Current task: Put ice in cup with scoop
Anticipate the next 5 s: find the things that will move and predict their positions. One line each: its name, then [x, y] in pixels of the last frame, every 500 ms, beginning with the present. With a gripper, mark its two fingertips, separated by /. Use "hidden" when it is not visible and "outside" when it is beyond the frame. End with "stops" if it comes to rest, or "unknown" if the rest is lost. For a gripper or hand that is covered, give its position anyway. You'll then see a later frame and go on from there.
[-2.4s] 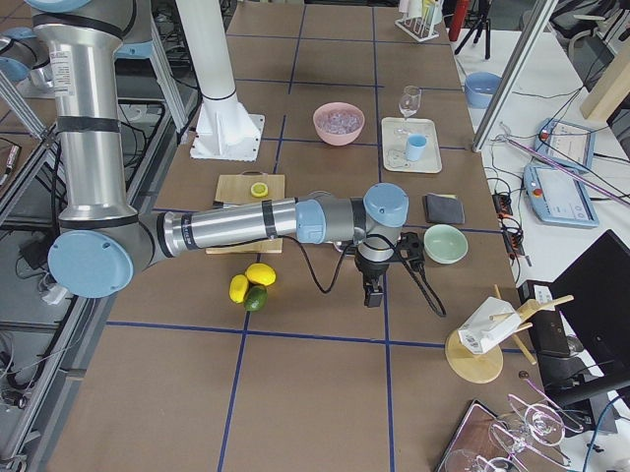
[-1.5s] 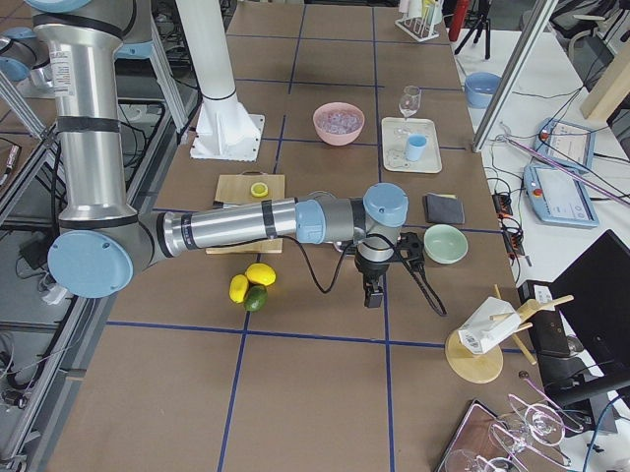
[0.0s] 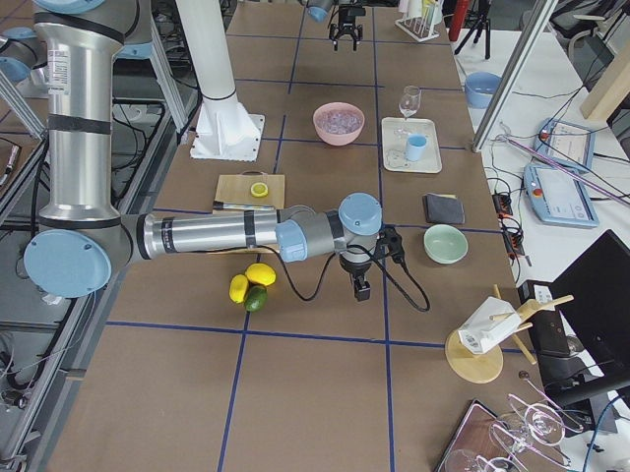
metal scoop: hidden hidden [348, 243] [348, 243] [348, 243] [348, 243] [348, 243] [349, 241] [349, 235] [349, 230] [348, 217]
robot's left gripper: [352, 53]/[335, 53] [354, 79]/[335, 80] [345, 103]/[325, 103] [344, 109]/[324, 109] stops
robot's right gripper: [349, 265]/[359, 295] [344, 254]/[352, 284] [328, 234]/[333, 263] [313, 226]/[314, 254] [314, 225]/[312, 250] [315, 222]/[314, 247] [314, 227]/[314, 250] [314, 229]/[315, 251] [317, 234]/[317, 250] [317, 242]/[317, 247] [318, 222]/[320, 227]

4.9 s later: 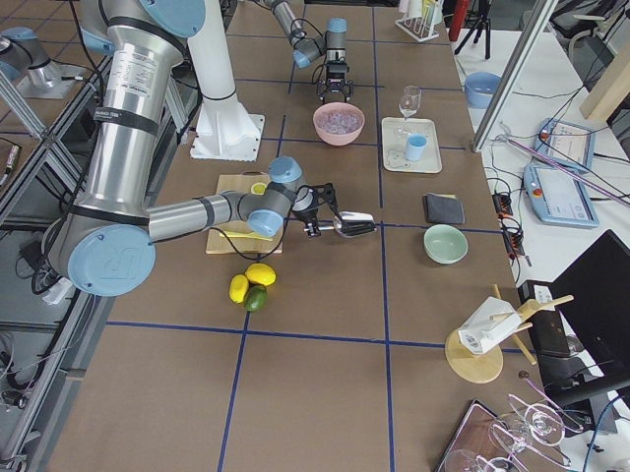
metal scoop: [349, 225] [345, 194] [341, 162] [341, 137] [341, 115] [334, 114] [331, 116] [328, 118] [329, 119] stops
robot's right gripper: [318, 230]/[319, 235] [315, 199]/[317, 204] [311, 175]/[314, 179] [318, 143]/[322, 147] [317, 129]/[320, 132] [313, 127]/[316, 130] [309, 125]/[314, 127] [308, 122]/[313, 124] [313, 118]/[318, 119] [318, 117]/[324, 118] [321, 119]/[327, 120]

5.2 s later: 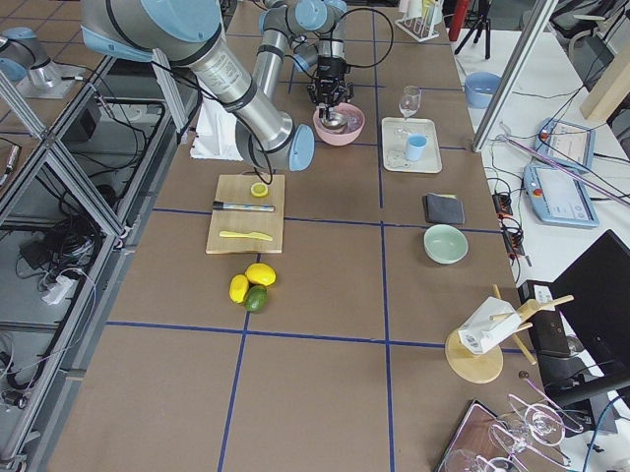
robot's right gripper: [321, 119]/[327, 120] [319, 121]/[324, 122] [320, 123]/[326, 124] [319, 125]/[324, 126] [317, 131]/[323, 132] [319, 132]/[325, 133] [321, 137]/[326, 138] stops

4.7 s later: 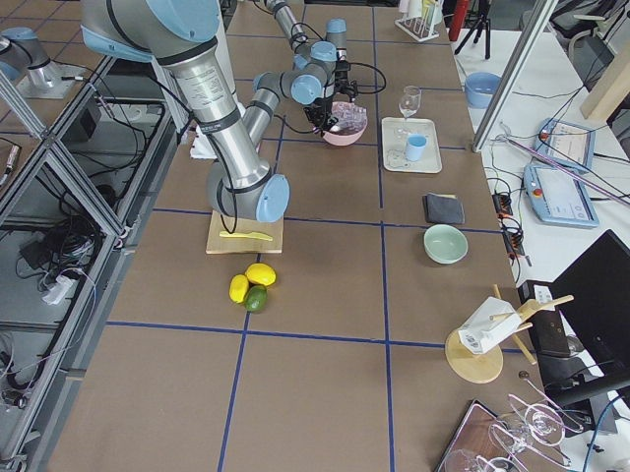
metal scoop: [336, 127] [336, 126] [336, 125] [335, 124] [333, 121] [331, 119] [332, 116] [333, 113] [333, 109] [338, 108] [353, 110]
robot's left gripper: [350, 110]/[329, 111] [351, 109]/[330, 111] [352, 108]/[331, 110] [352, 106]/[332, 108] [353, 106]/[332, 108] [354, 105]/[333, 107] [354, 105]/[334, 107] [355, 104]/[335, 107] [356, 104]/[335, 106] [358, 103]/[337, 105] [361, 100]/[340, 103]
robot's right gripper: [317, 134]/[322, 136] [317, 134]/[321, 137] [319, 130]/[323, 133] [315, 130]/[319, 133] [310, 126]/[313, 129] [308, 123]/[311, 126] [311, 119]/[314, 123] [311, 116]/[313, 119] [311, 114]/[314, 118] [314, 110]/[316, 114] [332, 113]/[334, 117]

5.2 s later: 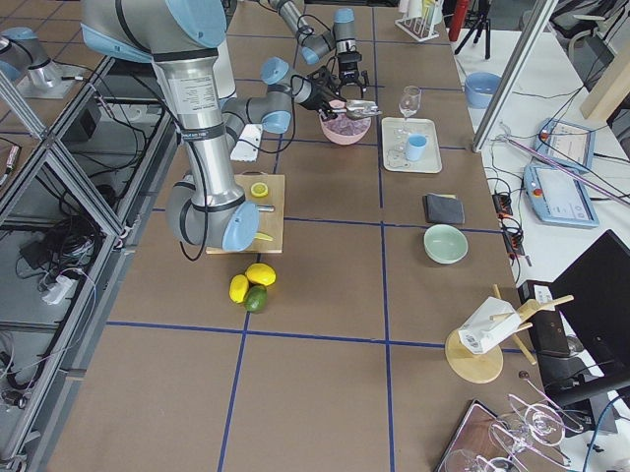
metal scoop: [357, 110] [372, 118] [387, 126] [394, 129] [392, 128] [391, 126] [390, 124] [384, 153] [377, 187] [369, 211] [360, 216]
robot's left gripper: [361, 100]/[341, 103] [362, 99]/[342, 102] [363, 99]/[342, 102] [363, 99]/[342, 102] [363, 99]/[342, 102] [363, 99]/[342, 102] [365, 96]/[345, 100] [370, 88]/[351, 92] [373, 73]/[356, 78] [372, 61]/[356, 67] [370, 53]/[354, 60]
robot's right gripper: [336, 114]/[338, 118] [356, 119]/[357, 124] [375, 126]/[376, 130] [370, 127]/[372, 131] [372, 122]/[373, 126] [371, 119]/[372, 123] [369, 117]/[371, 121] [364, 133]/[365, 137] [353, 173]/[353, 178] [341, 208]/[340, 213] [333, 211]/[332, 217]

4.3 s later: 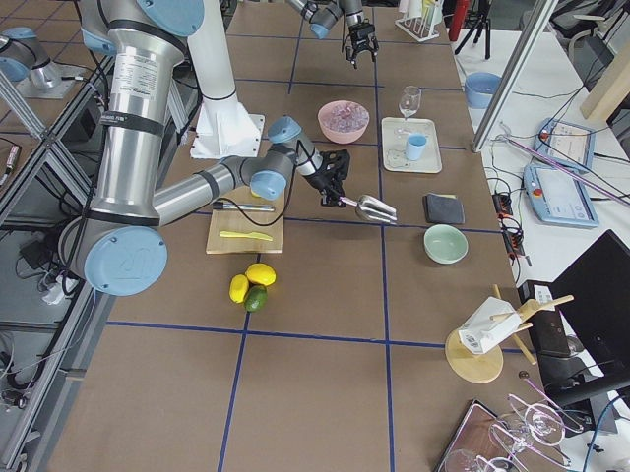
metal scoop: [372, 208] [363, 214] [354, 220] [350, 225] [348, 229] [348, 231] [348, 232] [348, 233] hidden hidden hidden
robot's left gripper: [372, 65]/[355, 71] [371, 56]/[355, 63] [371, 51]/[355, 58] [372, 50]/[356, 57] [372, 48]/[356, 56] [375, 41]/[360, 50] [382, 14]/[369, 25] outside/[369, 0] outside outside outside
robot's right gripper: [345, 200]/[344, 206] [336, 211]/[335, 216] [328, 214]/[327, 220] [324, 219]/[323, 225] [322, 221]/[320, 229] [318, 211]/[315, 231] [323, 208]/[321, 232] [331, 237]/[334, 265] [337, 267]/[346, 297] [342, 268]/[357, 298] [339, 274]/[353, 305]

